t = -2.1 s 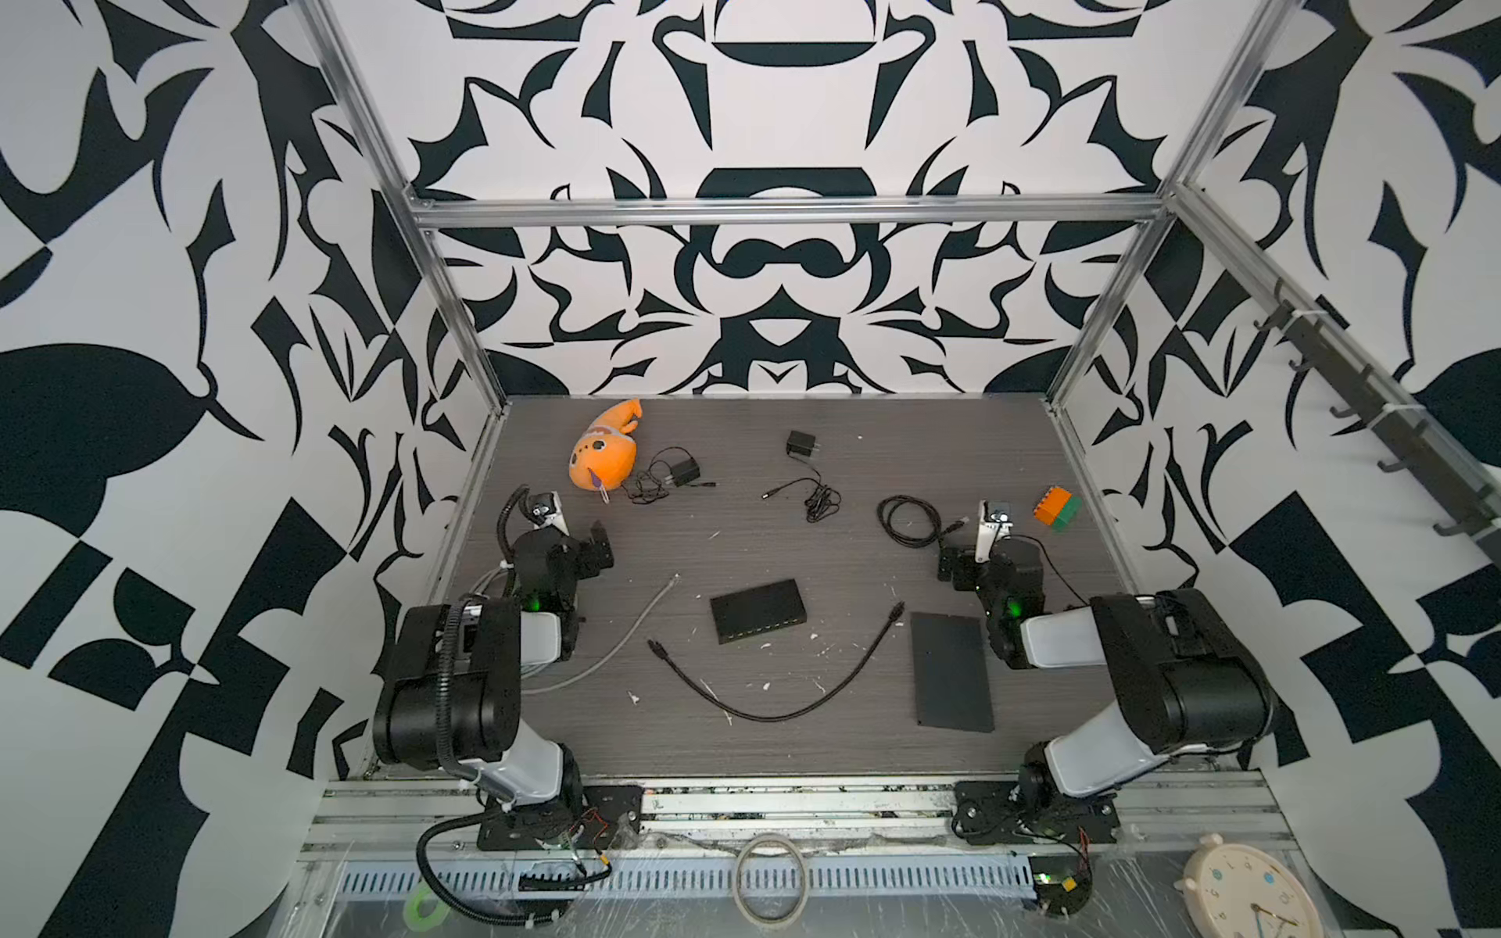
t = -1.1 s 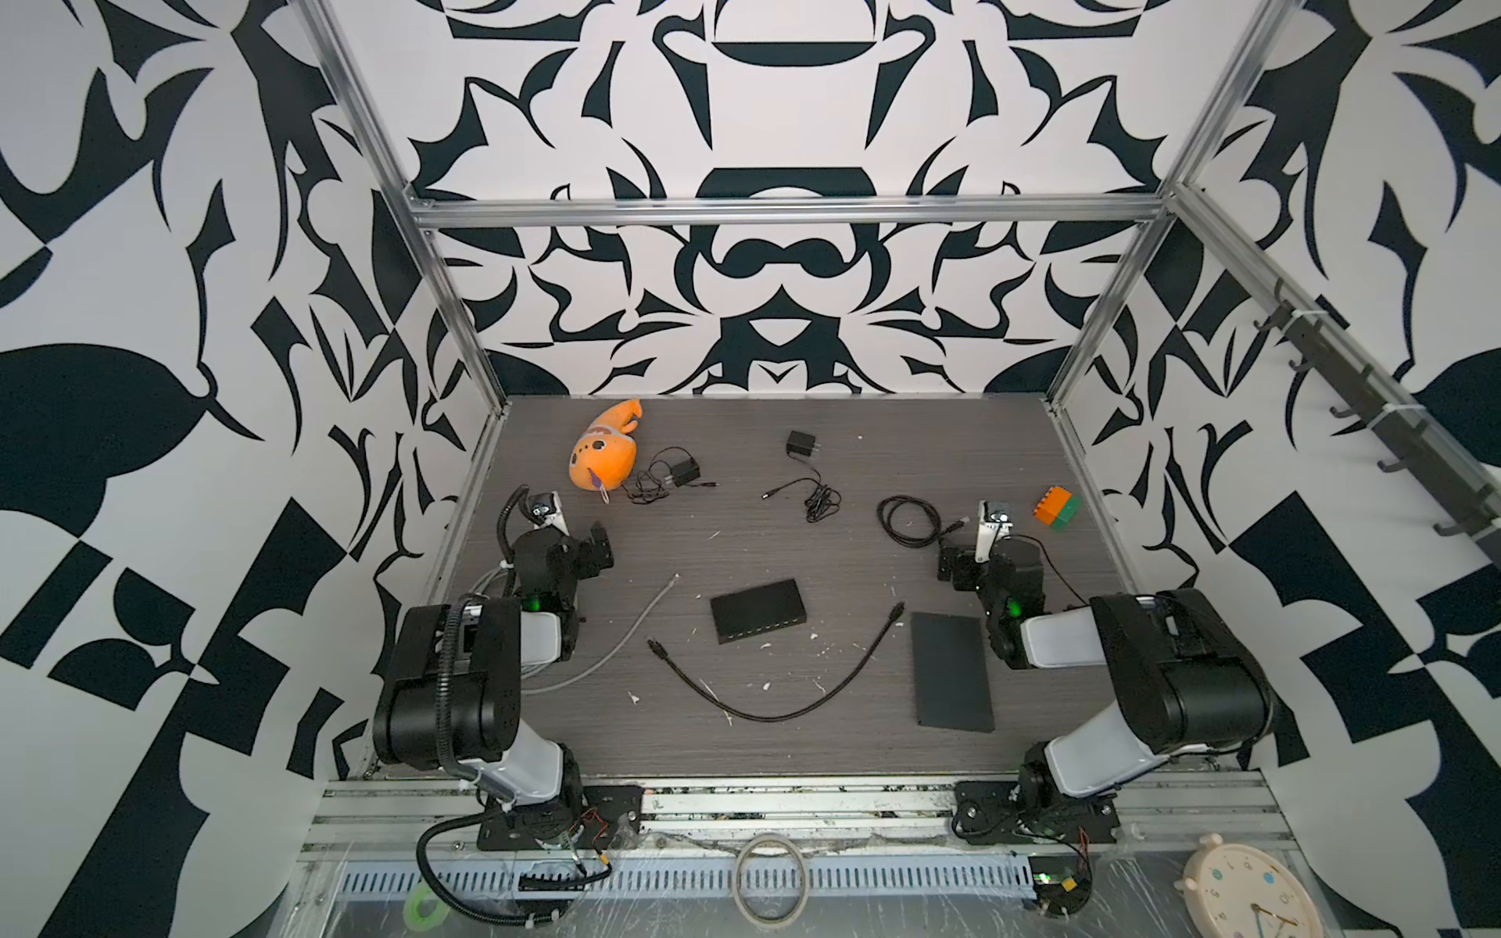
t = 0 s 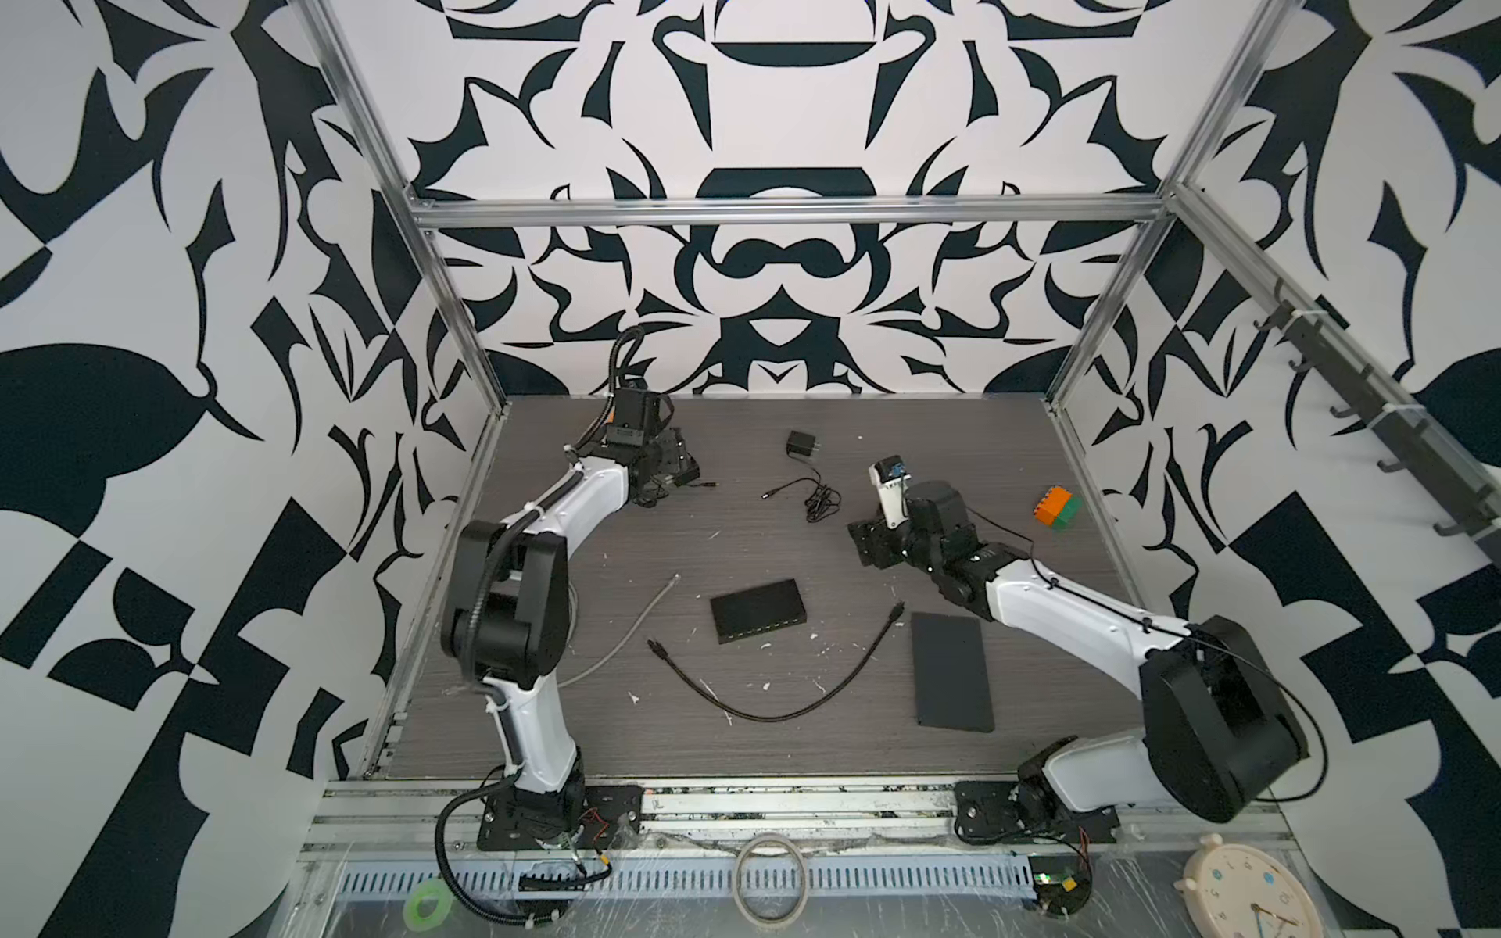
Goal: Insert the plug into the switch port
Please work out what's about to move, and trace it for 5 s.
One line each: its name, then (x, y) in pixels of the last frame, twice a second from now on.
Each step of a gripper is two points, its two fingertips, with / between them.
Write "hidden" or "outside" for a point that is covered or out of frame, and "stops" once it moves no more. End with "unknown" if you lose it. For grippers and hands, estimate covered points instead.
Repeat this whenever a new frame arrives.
black power adapter with cord: (671, 476) (675, 478) (720, 497) (724, 500) (722, 497) (722, 497) (722, 497) (722, 497) (722, 499) stops
robot's left gripper: (632, 450)/(674, 445) (676, 463)/(685, 462) (757, 514)/(757, 514) (748, 519)/(777, 521) (692, 603)/(729, 592) (715, 614)/(746, 599) (707, 607)/(739, 591) (667, 546)/(699, 534) (713, 478)/(742, 473) (707, 478)/(737, 478) (705, 491)/(726, 493)
robot's right gripper: (853, 525)/(895, 511) (854, 524)/(891, 510) (858, 520)/(894, 509) (847, 540)/(882, 532) (788, 593)/(822, 580) (785, 601)/(814, 594) (769, 616)/(794, 609) (768, 602)/(798, 591) (822, 577)/(852, 575) (820, 579)/(850, 578) (799, 542)/(828, 542)

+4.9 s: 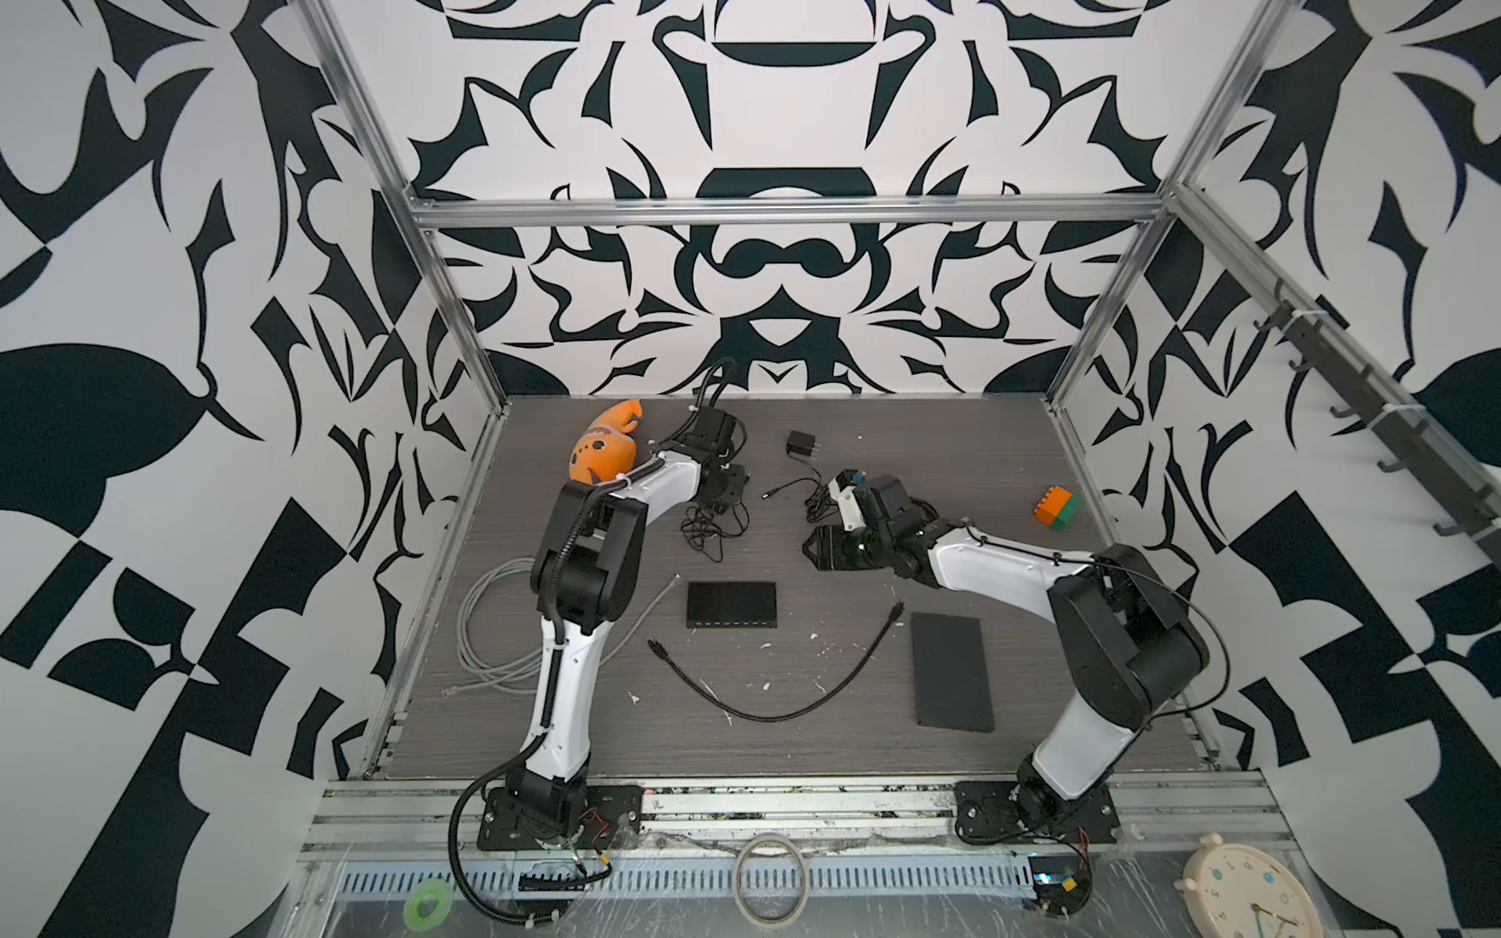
black power adapter with cord: (720, 507) (690, 516) (678, 514) (675, 514) (675, 514) (679, 515) (690, 518) (706, 518) (723, 518) stops
robot's left gripper: (712, 487)/(732, 489) (691, 490)/(710, 490) (665, 485)/(683, 481) (671, 481)/(688, 477) (671, 481)/(688, 477) (671, 480)/(688, 475) (654, 489)/(672, 483) (681, 491)/(707, 484) (720, 473)/(739, 465) (730, 490)/(746, 485) (711, 496)/(731, 491)
robot's right gripper: (804, 550)/(833, 550) (748, 531)/(775, 531) (733, 527)/(760, 529) (712, 526)/(730, 531) (707, 516)/(720, 522) (701, 534)/(702, 535) (736, 536)/(737, 536) (754, 542)/(754, 542) (769, 549)/(769, 549) stops

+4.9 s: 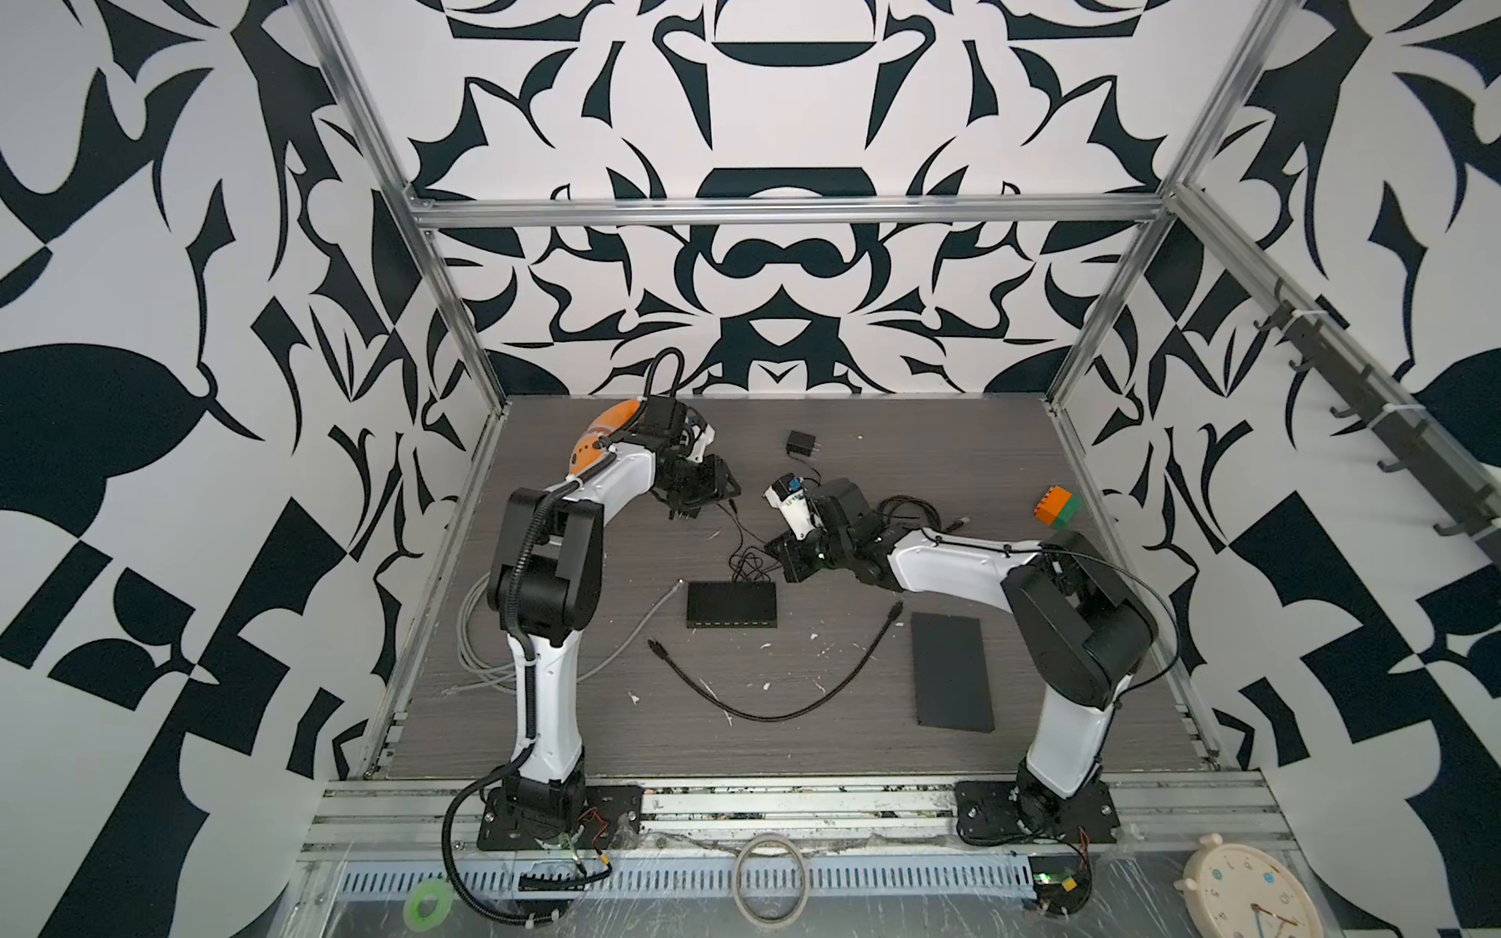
robot's right gripper: (768, 552)/(768, 551) (766, 554)/(766, 554) (765, 553)/(765, 553) (764, 551)/(764, 551) (758, 544)/(768, 539) (738, 518)/(744, 515) (740, 508)/(743, 507) (740, 507)/(744, 506) (738, 505)/(743, 504) (742, 498)/(747, 497) (740, 491)/(749, 489)

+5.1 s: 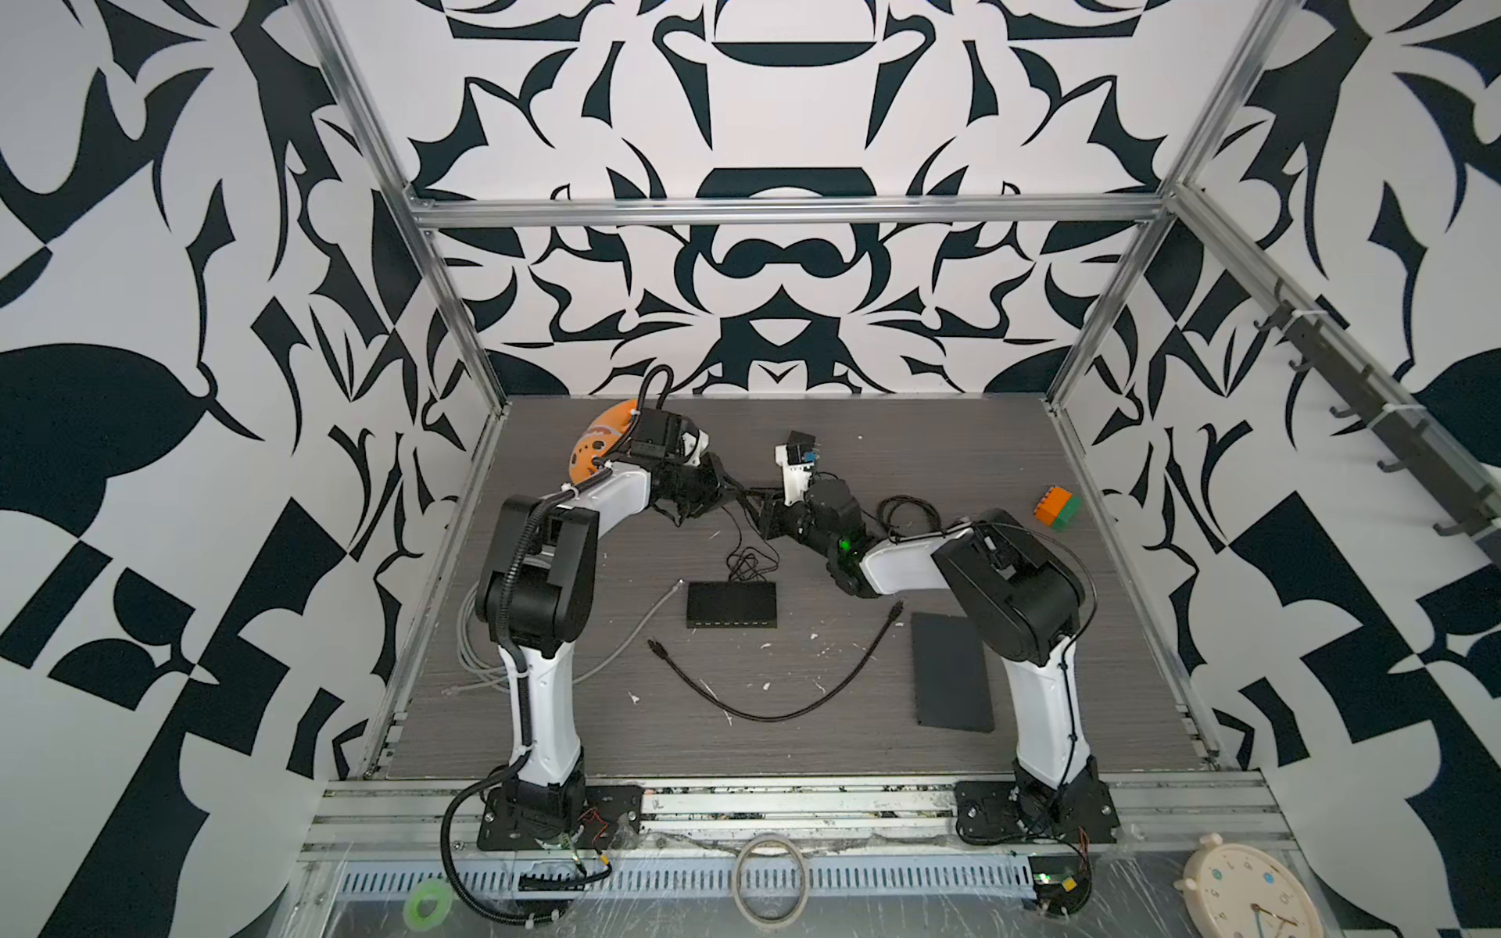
robot's left gripper: (739, 493)/(742, 491) (738, 491)/(741, 488) (737, 490)/(740, 488) (736, 488)/(739, 485) (736, 488)/(740, 484) (720, 485)/(734, 474) (689, 529)/(708, 517) (698, 581)/(718, 571) stops
robot's right gripper: (740, 493)/(749, 491) (738, 500)/(745, 499) (737, 499)/(743, 497) (738, 502)/(744, 501) (740, 501)/(740, 501) (746, 511)/(746, 511) (802, 518)/(802, 518) (807, 564)/(807, 564) (797, 565)/(797, 565) (803, 596)/(803, 596) (790, 612)/(791, 611)

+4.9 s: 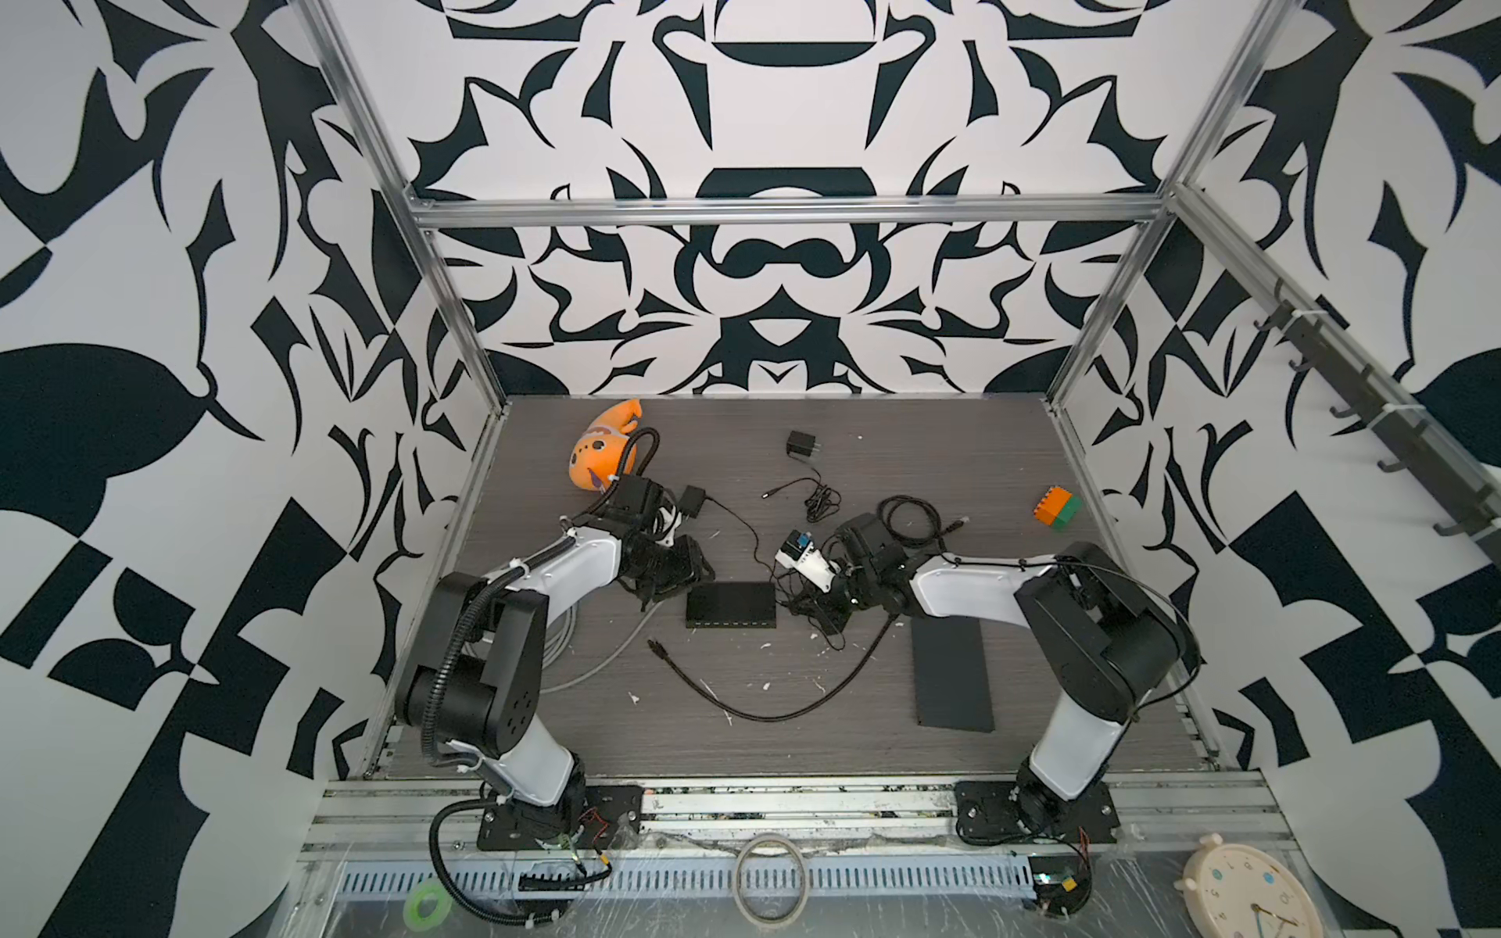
black network switch: (732, 605) (710, 612) (708, 612) (708, 612) (708, 612) (705, 615) (702, 618) (701, 619) (701, 619) (708, 614) (715, 612)
robot's left gripper: (691, 586)/(713, 578) (690, 578)/(711, 570) (680, 579)/(698, 572) (678, 585)/(696, 579) (680, 584)/(698, 577) (683, 582)/(701, 576) (683, 588)/(701, 582) (668, 575)/(695, 568) (650, 612)/(678, 602) (667, 603)/(690, 594) (677, 590)/(699, 584)
robot's right gripper: (792, 609)/(793, 608) (776, 631)/(776, 630) stops

